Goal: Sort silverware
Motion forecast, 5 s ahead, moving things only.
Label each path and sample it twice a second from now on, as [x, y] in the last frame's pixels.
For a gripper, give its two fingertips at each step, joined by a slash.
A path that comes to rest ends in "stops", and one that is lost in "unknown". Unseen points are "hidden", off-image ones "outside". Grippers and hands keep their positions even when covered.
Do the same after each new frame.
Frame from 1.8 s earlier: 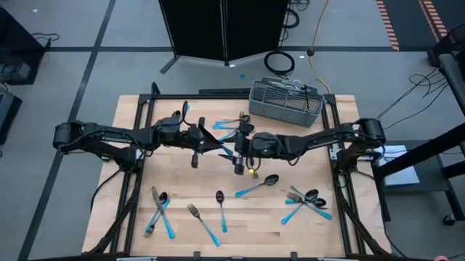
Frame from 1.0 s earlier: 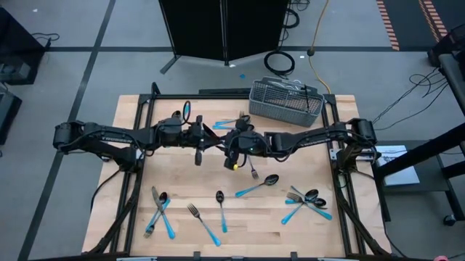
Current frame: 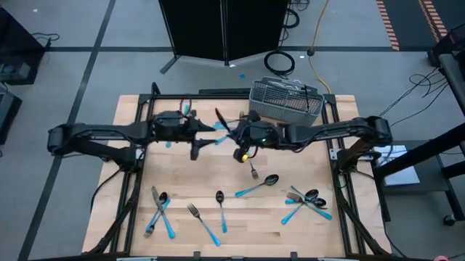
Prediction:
blue-handled knife: [227, 128] [258, 113] [289, 98] [312, 89] [307, 101] [306, 104] hidden [306, 104] stops
robot's left gripper: [216, 130]/[217, 140] [190, 124]/[192, 133] [192, 122]/[194, 131] [192, 123]/[194, 132] [192, 123]/[194, 132] [192, 124]/[195, 133] [196, 132]/[198, 141] [196, 174]/[193, 182] [179, 207]/[173, 216] [167, 213]/[160, 220] [166, 212]/[158, 218]
robot's right gripper: [228, 134]/[228, 133] [270, 111]/[271, 110] [307, 89]/[308, 88] [312, 96]/[314, 95] [308, 93]/[316, 91] [277, 90]/[282, 86] [243, 148]/[242, 141] [241, 178]/[238, 171] [241, 177]/[238, 169] [241, 176]/[239, 168] [240, 173]/[239, 165]

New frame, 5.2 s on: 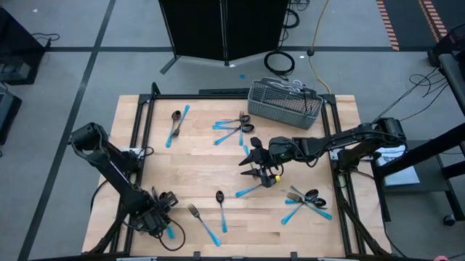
blue-handled knife: [163, 212] [174, 194] [185, 176] [195, 157] [206, 148] [215, 141] [220, 144] [220, 145] [220, 148] [264, 127] [300, 107]
robot's left gripper: [165, 213]/[159, 217] [165, 215]/[165, 215] [185, 191]/[184, 191] [197, 156]/[197, 157] [204, 136]/[204, 136] [219, 141]/[219, 141] [222, 142]/[223, 142] [222, 144]/[223, 144] [222, 139]/[223, 142] [209, 123]/[210, 129] [185, 127]/[184, 135]
robot's right gripper: [240, 173]/[239, 165] [240, 173]/[239, 165] [240, 173]/[239, 165] [239, 172]/[237, 164] [236, 169]/[234, 163] [231, 148]/[229, 143] [228, 140]/[225, 137] [222, 139]/[219, 136] [224, 139]/[224, 139] [251, 125]/[251, 125] [291, 94]/[291, 94]

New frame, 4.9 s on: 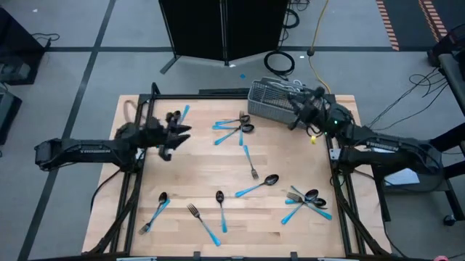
blue-handled knife: [299, 110] [304, 93] [310, 91] [316, 99] [319, 103] stops
robot's left gripper: [191, 129]/[190, 136] [181, 124]/[180, 131] [181, 124]/[180, 131] [181, 124]/[180, 131] [181, 124]/[180, 131] [184, 125]/[184, 133] [195, 137]/[195, 143] [200, 150]/[199, 157] [216, 169]/[216, 176] [218, 186]/[216, 194] [218, 180]/[217, 188]
robot's right gripper: [286, 96]/[286, 96] [306, 87]/[306, 87] [306, 89]/[306, 89] [303, 92]/[307, 91] [306, 79]/[312, 77] [273, 108]/[274, 103] [249, 161]/[248, 156] [247, 176]/[245, 171] [248, 184]/[247, 180] [281, 205]/[284, 202] [296, 213]/[299, 210]

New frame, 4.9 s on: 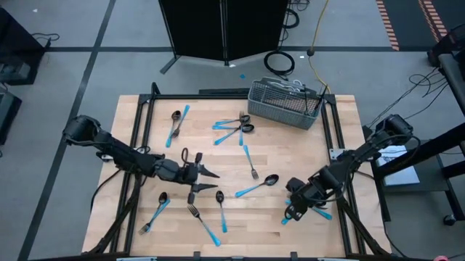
blue-handled fork: [309, 206] [309, 206] [309, 206] [309, 206] [307, 209] [299, 184] [296, 134] [294, 92] [292, 91] hidden hidden
robot's left gripper: [219, 179]/[218, 187] [219, 180]/[218, 187] [217, 190]/[214, 198] [217, 191]/[214, 199] [217, 191]/[214, 199] [217, 190]/[214, 198] [219, 183]/[217, 191] [223, 170]/[222, 178] [225, 157]/[224, 165] [225, 147]/[225, 155] [225, 147]/[225, 155]
robot's right gripper: [295, 212]/[298, 209] [303, 207]/[306, 203] [305, 208]/[308, 205] [305, 206]/[308, 203] [305, 207]/[306, 206] [297, 198]/[297, 198] [296, 111]/[296, 111] [284, 77]/[284, 77] [285, 89]/[285, 89] [286, 96]/[288, 96] [289, 92]/[294, 89]

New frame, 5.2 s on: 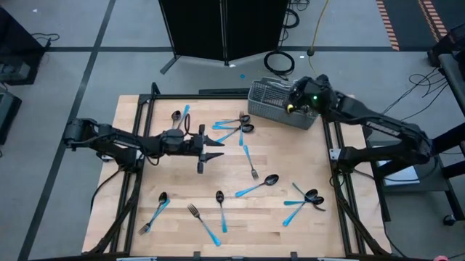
blue-handled fork: [251, 162] [251, 162] [251, 162] [251, 162] [251, 162] [251, 162] [251, 162] [251, 162] [260, 138] [272, 93] [285, 87]
robot's left gripper: [225, 146]/[225, 153] [223, 142]/[224, 150] [223, 143]/[223, 150] [224, 143]/[224, 150] [223, 138]/[224, 144] [222, 139]/[222, 145] [221, 139]/[222, 146] [221, 139]/[222, 146] [221, 139]/[222, 146] [220, 139]/[221, 145] [210, 119]/[212, 125]
robot's right gripper: [288, 89]/[293, 86] [270, 151]/[272, 147] [301, 196]/[304, 192] [275, 179]/[276, 175] [245, 157]/[247, 153] [248, 164]/[251, 160] [250, 167]/[253, 163] [261, 162]/[261, 162] [261, 138]/[261, 138] [274, 92]/[274, 92] [297, 77]/[297, 77]

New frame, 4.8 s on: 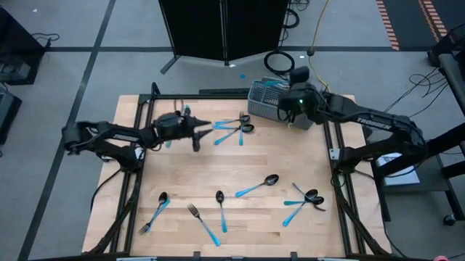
blue-handled fork: [283, 85] [287, 91] [288, 94] hidden hidden hidden hidden hidden hidden hidden hidden
blue-handled fork: [181, 122] [181, 122] [181, 122] [181, 122] [181, 122] [181, 122] [181, 122] [181, 122] [181, 122] [181, 122] [197, 119]
robot's left gripper: [212, 123]/[214, 130] [211, 119]/[212, 125] [212, 115]/[212, 122] [212, 116]/[212, 123] [211, 113]/[211, 120] [210, 110]/[211, 116] [194, 105]/[198, 109] [180, 118]/[185, 122] [177, 120]/[182, 123] [179, 124]/[182, 126] [196, 120]/[196, 120]
robot's right gripper: [290, 82]/[290, 82] [306, 80]/[306, 80] [302, 93]/[302, 93] [302, 99]/[299, 97] [302, 89]/[300, 86] [252, 110]/[253, 107] [236, 126]/[236, 123] [235, 130]/[236, 127] stops

